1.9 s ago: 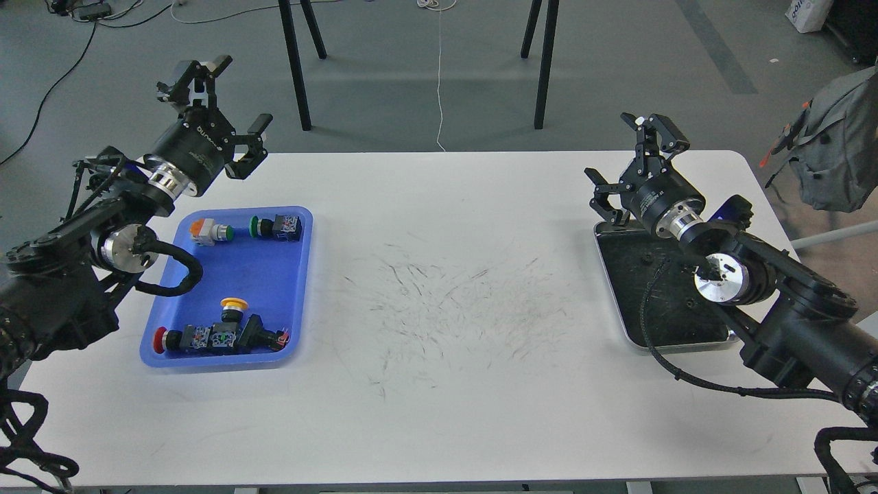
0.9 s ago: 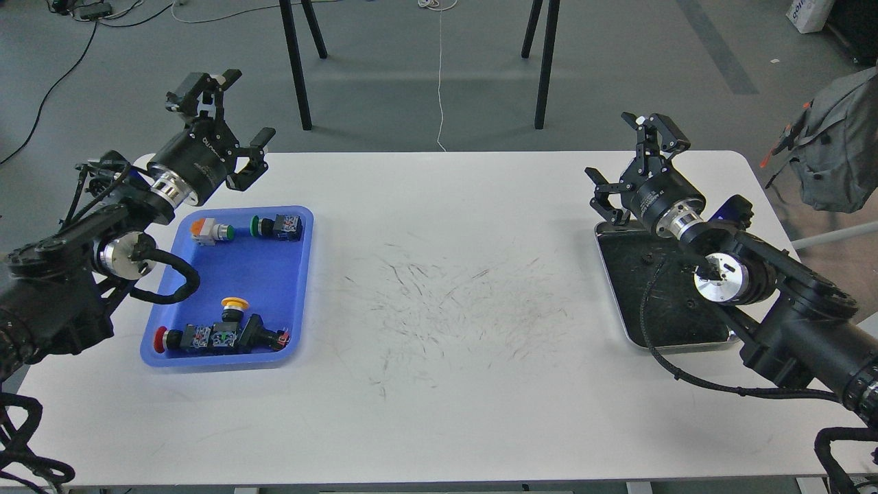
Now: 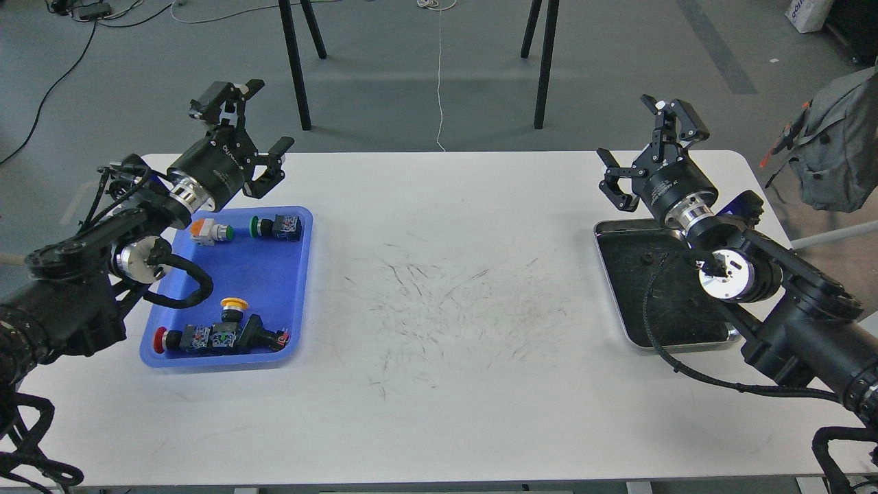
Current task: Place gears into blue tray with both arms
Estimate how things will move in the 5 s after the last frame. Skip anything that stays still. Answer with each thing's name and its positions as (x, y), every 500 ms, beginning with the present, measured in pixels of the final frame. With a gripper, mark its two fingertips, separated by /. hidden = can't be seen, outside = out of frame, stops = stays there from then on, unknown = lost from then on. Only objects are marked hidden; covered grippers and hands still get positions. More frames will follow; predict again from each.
robot's right gripper: (642, 99)/(601, 148) (645, 101)/(603, 149) (645, 104)/(604, 151) (643, 108)/(603, 156) (636, 112)/(619, 168) (674, 132)/(677, 182) (664, 156)/(687, 197) (653, 207)/(697, 220) (650, 245)/(697, 244) (636, 262)/(675, 258) (638, 254)/(673, 250)

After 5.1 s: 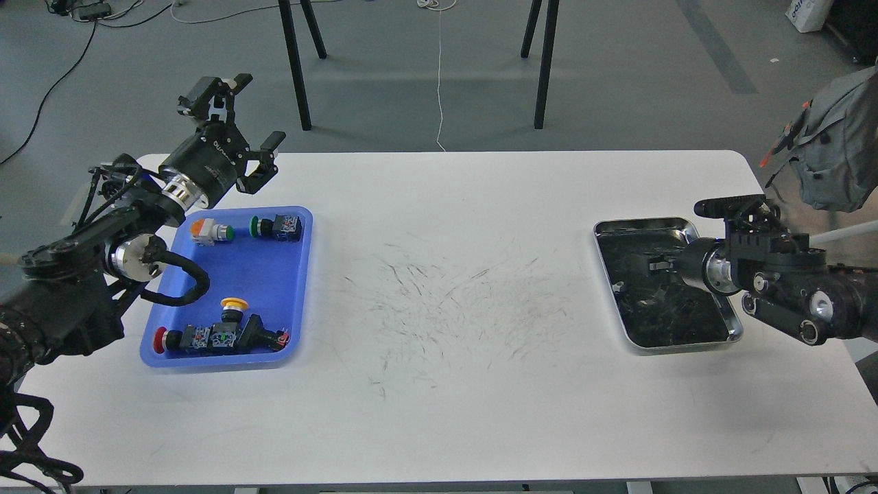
small black gear: (646, 259) (646, 259) (646, 259) (548, 221) (443, 240) (401, 310) hidden hidden hidden (401, 332) (401, 332)
robot's left gripper: (246, 80)/(276, 132) (247, 81)/(277, 133) (245, 80)/(276, 132) (237, 77)/(269, 129) (203, 66)/(238, 120) (181, 58)/(218, 113) (173, 54)/(211, 109) (171, 54)/(208, 109) (156, 51)/(196, 106) (187, 56)/(230, 109) (229, 94)/(263, 147)
robot's right gripper: (635, 256)/(667, 253) (638, 258)/(655, 256) (640, 261)/(643, 261) (584, 199)/(585, 199) (439, 242)/(440, 241) (384, 322)/(384, 322) (390, 334)/(391, 334) (382, 340)/(397, 322) (377, 321)/(400, 297) (428, 176)/(457, 177) (526, 101)/(547, 121)

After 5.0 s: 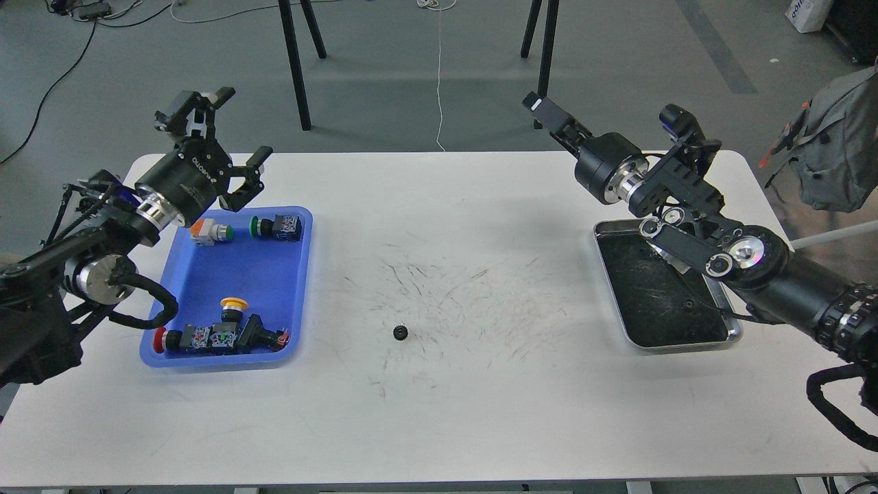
robot's left gripper: (225, 91)/(260, 144) (283, 178)/(280, 223) (264, 185)/(253, 223) (286, 243)/(259, 255) (299, 309)/(268, 281) (300, 325)/(274, 280) (340, 344)/(324, 286) (405, 337)/(394, 285) (421, 349)/(412, 302) (406, 358)/(395, 316) (410, 357)/(399, 315)
robot's right gripper: (524, 101)/(546, 121) (535, 109)/(555, 130) (566, 105)/(583, 133) (654, 112)/(648, 155) (653, 126)/(647, 168) (652, 130)/(647, 172) (651, 133)/(648, 175) (655, 129)/(652, 171) (655, 133)/(652, 175) (654, 130)/(650, 172) (679, 103)/(664, 146)

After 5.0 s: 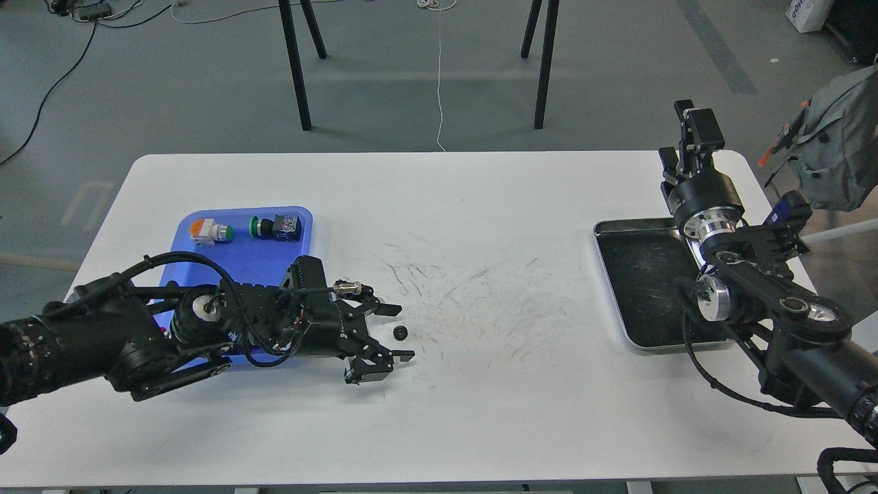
small black gear: (401, 332) (401, 332) (401, 332) (401, 332) (401, 332) (401, 332) (362, 305) (296, 259) (236, 242) (229, 250) (226, 257)
robot's left gripper: (410, 357)/(399, 315) (417, 353)/(408, 317) (413, 349)/(406, 321) (411, 343)/(404, 321) (407, 339)/(403, 323) (407, 343)/(403, 330) (397, 322)/(394, 311) (308, 231)/(301, 221) (243, 248)/(234, 241) (235, 251)/(226, 243) (234, 259)/(222, 249)
robot's right gripper: (678, 103)/(663, 146) (676, 108)/(662, 150) (675, 115)/(661, 157) (675, 116)/(661, 158) (674, 118)/(661, 160) (666, 124)/(655, 165) stops

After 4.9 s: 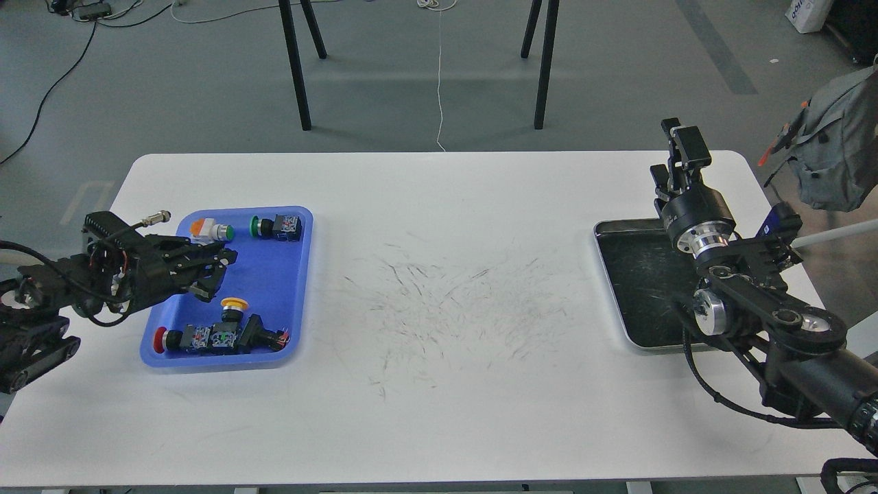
small black gear: (226, 255) (225, 266) (224, 277) stops
robot's left gripper: (234, 258)/(223, 249) (236, 276)/(216, 261) (238, 199)/(216, 192) (249, 80)/(233, 96) (241, 51)/(241, 93) (262, 65)/(266, 114) (265, 79)/(271, 129) (283, 79)/(289, 128) (275, 78)/(282, 128) (266, 78)/(273, 128) (259, 80)/(269, 130)
robot's right gripper: (665, 121)/(654, 163) (659, 124)/(649, 165) (657, 110)/(646, 153) (624, 150)/(631, 188) (645, 202)/(671, 229) (646, 233)/(685, 236) (688, 294)/(725, 265) (727, 310)/(767, 283) (697, 306)/(733, 278) (687, 311)/(723, 283) (679, 312)/(713, 285)

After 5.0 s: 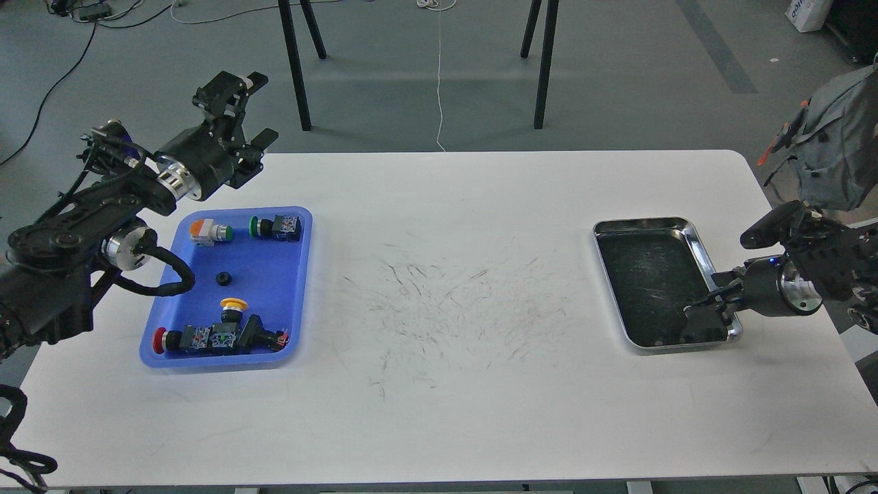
small black gear: (690, 303) (690, 303) (690, 303) (690, 303) (690, 303) (690, 303) (690, 303) (690, 302) (689, 301) (689, 299) (660, 268)
robot's left gripper: (259, 80)/(269, 130) (256, 81)/(265, 131) (254, 83)/(264, 134) (254, 83)/(264, 134) (253, 86)/(263, 136) (252, 89)/(262, 139) (249, 93)/(259, 142) stops
robot's right gripper: (680, 312)/(714, 285) (677, 318)/(708, 293) (676, 315)/(700, 295) (680, 314)/(703, 296) (690, 308)/(706, 295) (691, 306)/(698, 300) (690, 304)/(696, 299) (683, 304)/(705, 287) (679, 302)/(697, 288) (684, 305)/(692, 299) (668, 278)/(672, 274)

